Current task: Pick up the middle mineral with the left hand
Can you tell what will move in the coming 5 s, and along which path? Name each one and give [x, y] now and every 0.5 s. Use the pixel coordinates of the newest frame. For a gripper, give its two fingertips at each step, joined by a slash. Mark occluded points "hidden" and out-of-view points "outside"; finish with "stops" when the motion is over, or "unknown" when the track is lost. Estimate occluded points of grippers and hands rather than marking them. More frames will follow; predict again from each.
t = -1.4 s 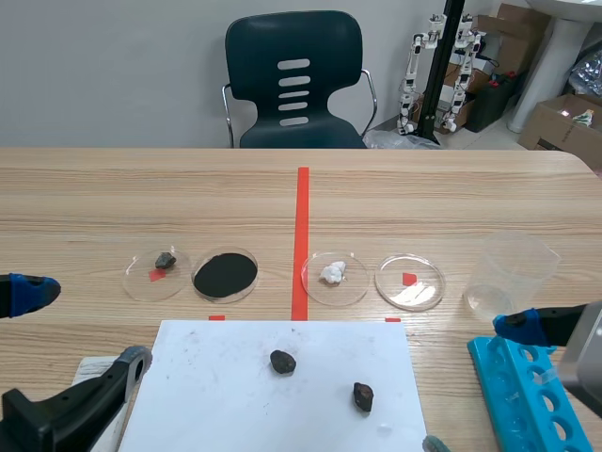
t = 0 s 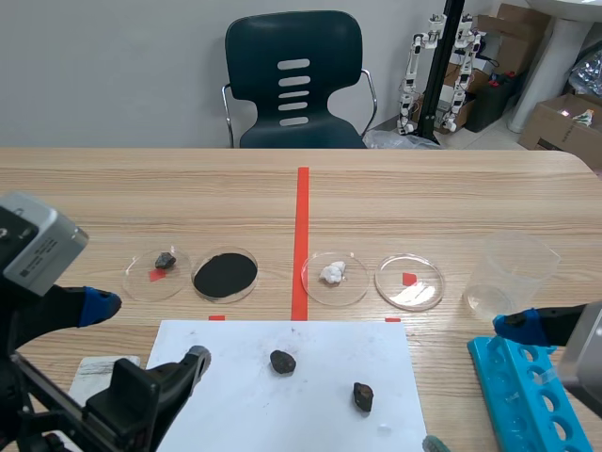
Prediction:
dark rounded mineral: [283, 362] [283, 362] [283, 362] [283, 362] [283, 362] [283, 362] [283, 362] hidden hidden [213, 273] [180, 282]
robot's left gripper: [117, 311]/[191, 352] [181, 329]/[262, 357] [218, 330]/[300, 334] [269, 343]/[346, 350] [259, 346]/[332, 352] [259, 350]/[322, 357] [275, 356]/[305, 359] [281, 355]/[299, 357] [265, 332]/[283, 334] [209, 277]/[228, 282] [155, 275]/[176, 286]

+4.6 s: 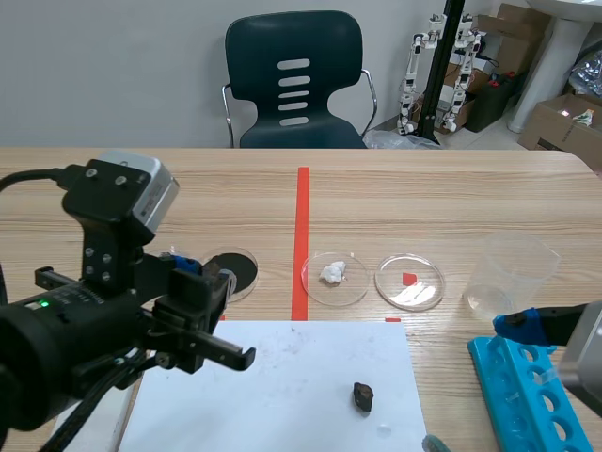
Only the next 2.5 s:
dark rounded mineral: [213, 273] [172, 284] [140, 292] stops
robot's left gripper: [200, 272]/[220, 278] [143, 278]/[164, 290] [123, 291]/[142, 302] stops

